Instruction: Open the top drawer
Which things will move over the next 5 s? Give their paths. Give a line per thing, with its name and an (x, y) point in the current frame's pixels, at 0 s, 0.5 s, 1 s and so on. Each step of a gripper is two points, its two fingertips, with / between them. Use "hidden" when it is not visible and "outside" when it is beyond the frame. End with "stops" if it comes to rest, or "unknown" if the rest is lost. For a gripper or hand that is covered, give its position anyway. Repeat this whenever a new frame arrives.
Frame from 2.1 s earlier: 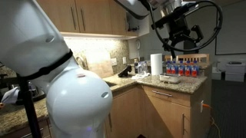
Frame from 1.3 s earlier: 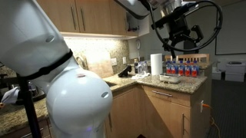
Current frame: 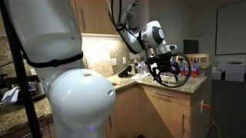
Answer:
gripper: (177, 80)/(163, 81) (175, 86)/(161, 88) (175, 83)/(162, 87) (176, 89)/(165, 95) (176, 97)/(170, 107) (168, 96)/(167, 106) (161, 92)/(160, 102) (158, 88)/(159, 98) (156, 88)/(158, 97) (153, 85)/(154, 93) (164, 87)/(163, 95)

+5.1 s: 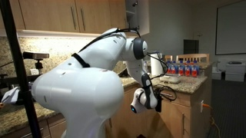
gripper: (163, 89)/(162, 98) (158, 92)/(158, 100) (160, 89)/(161, 97) (162, 92)/(162, 96) (162, 92)/(162, 93) (162, 92)/(162, 93) (162, 92)/(162, 93) (161, 92)/(161, 93) (160, 93)/(160, 94) (155, 95)/(155, 97) (153, 97)/(153, 98)

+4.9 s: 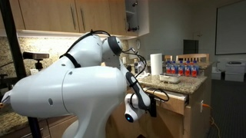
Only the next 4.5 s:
wooden drawer with metal handle: (164, 100) (163, 101) (163, 101) (163, 102) (162, 102) (162, 103) (161, 103) (161, 104) stops
gripper: (153, 97)/(154, 98) (152, 98)/(152, 99) (151, 98)/(151, 100) (150, 99)/(150, 101) (149, 100)/(149, 101) (148, 101)/(148, 102) (148, 101)/(147, 103) (147, 101)/(147, 103) (145, 103)/(145, 104) (144, 103)/(143, 105)

